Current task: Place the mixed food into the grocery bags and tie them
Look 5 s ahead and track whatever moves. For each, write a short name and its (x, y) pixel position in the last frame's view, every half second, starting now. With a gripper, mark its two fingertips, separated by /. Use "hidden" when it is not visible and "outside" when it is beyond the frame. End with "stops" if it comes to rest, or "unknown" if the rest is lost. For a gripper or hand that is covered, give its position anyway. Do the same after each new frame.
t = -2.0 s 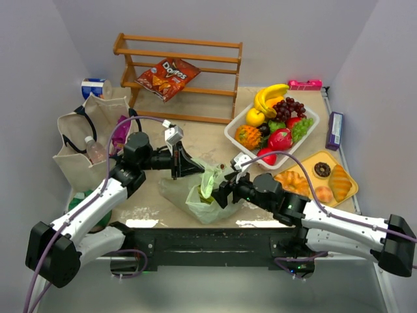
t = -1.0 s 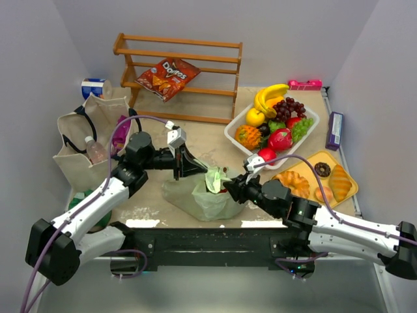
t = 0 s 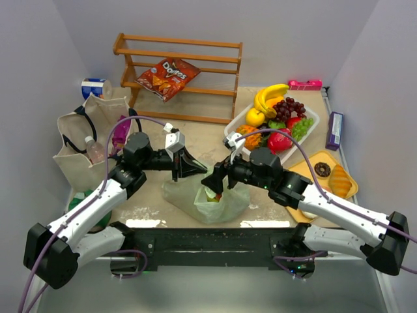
robot's left gripper: (207, 170)/(207, 170) (206, 170)/(206, 170) (212, 161)/(213, 177) (215, 175)/(215, 175) (211, 169)/(211, 169) (209, 167)/(209, 167) (208, 164)/(208, 164) (204, 159)/(204, 159) (205, 164)/(205, 164) (207, 167)/(207, 167) (212, 174)/(212, 174)
robot's right gripper: (202, 181)/(214, 167) (208, 180)/(208, 180) (211, 180)/(211, 180) (214, 184)/(217, 181) (215, 190)/(227, 174) (221, 176)/(221, 176) (224, 169)/(224, 169) (219, 168)/(233, 166) (204, 158)/(210, 167) (208, 158)/(214, 170) (207, 162)/(212, 172)

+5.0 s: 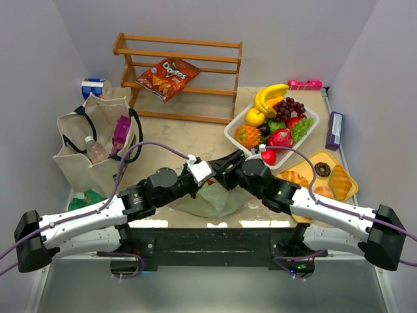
robot's left gripper: (212, 174)/(212, 174) (214, 176)/(220, 188) (195, 147)/(210, 158) (197, 174)/(209, 180) (195, 149)/(203, 156) (207, 159)/(210, 167) (210, 162)/(210, 164) (210, 162)/(210, 162) stops
robot's right gripper: (207, 163)/(212, 172) (211, 168)/(211, 168) (218, 165)/(218, 165) (218, 157)/(218, 157) (214, 161)/(214, 161) (211, 165)/(211, 165) (210, 165)/(210, 165) (211, 165)/(211, 165) (220, 165)/(230, 160) (227, 179)/(234, 176) (213, 196)/(220, 193)

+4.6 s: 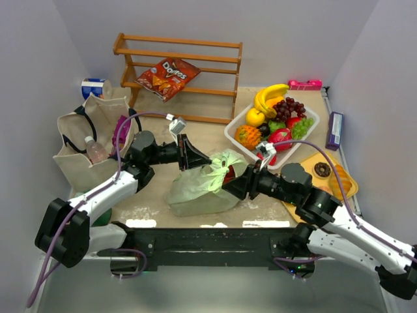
light green plastic bag: (206, 185) (206, 185) (206, 185) (206, 185) (206, 185) (210, 184) (214, 184) (216, 183) (211, 179) (203, 179) (205, 178)
robot's left gripper: (211, 161)/(211, 161) (211, 161)/(211, 161) (211, 161)/(211, 161) (211, 160)/(211, 160) (211, 150)/(211, 150) (212, 138)/(212, 138) (214, 128)/(214, 128) (210, 120)/(210, 120) (197, 111)/(197, 111) (187, 106)/(187, 106) (186, 106)/(186, 106)
robot's right gripper: (222, 186)/(228, 182) (213, 196)/(220, 192) (211, 191)/(216, 189) (213, 192)/(213, 192) (218, 195)/(218, 195) (222, 200)/(222, 200) (223, 210)/(223, 210) (224, 213)/(224, 213) (221, 212)/(221, 212) stops

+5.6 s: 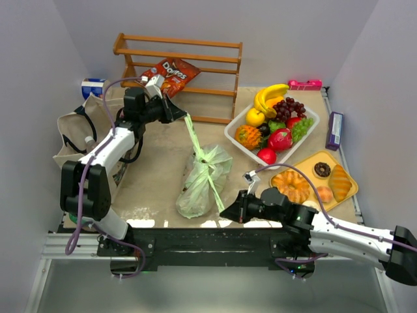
light green plastic bag: (204, 179) (203, 179) (203, 179) (206, 184) (206, 185) (206, 185) (206, 185) (206, 183) (207, 179) (210, 185) (210, 189)
robot's left gripper: (185, 112)/(185, 112) (184, 113)/(184, 113) (184, 112)/(184, 112) (165, 99)/(182, 101) (184, 145)/(202, 154) (183, 156)/(203, 160) (187, 143)/(204, 142) (200, 138)/(202, 138) (189, 123)/(189, 123) (194, 130)/(194, 130) (171, 120)/(190, 121)
robot's right gripper: (220, 217)/(220, 217) (221, 218)/(221, 218) (221, 218)/(221, 218) (212, 228)/(220, 223) (214, 187)/(232, 179) (223, 184)/(239, 177) (211, 209)/(224, 200) (211, 201)/(213, 200) (220, 200)/(220, 200) (224, 208)/(224, 208) (214, 211)/(227, 205)

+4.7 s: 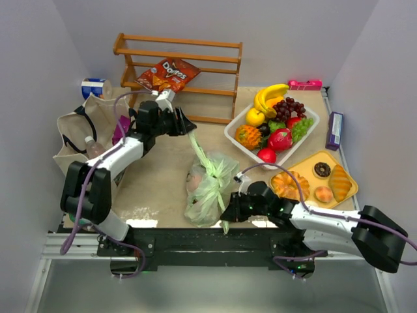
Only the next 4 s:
light green plastic bag: (210, 188) (210, 190) (212, 190) (203, 179) (147, 116) (110, 103) (99, 128) (98, 134) (100, 136)
robot's left gripper: (188, 126)/(195, 126) (193, 151)/(211, 156) (200, 176)/(219, 180) (215, 175)/(216, 175) (172, 105)/(172, 105) (87, 72)/(87, 72) (85, 131)/(85, 131) (101, 136)/(101, 136) (87, 135)/(114, 130)
robot's right gripper: (220, 218)/(222, 217) (217, 198)/(234, 192) (242, 174)/(263, 173) (243, 179)/(263, 178) (243, 181)/(264, 180) (242, 182)/(263, 182) stops

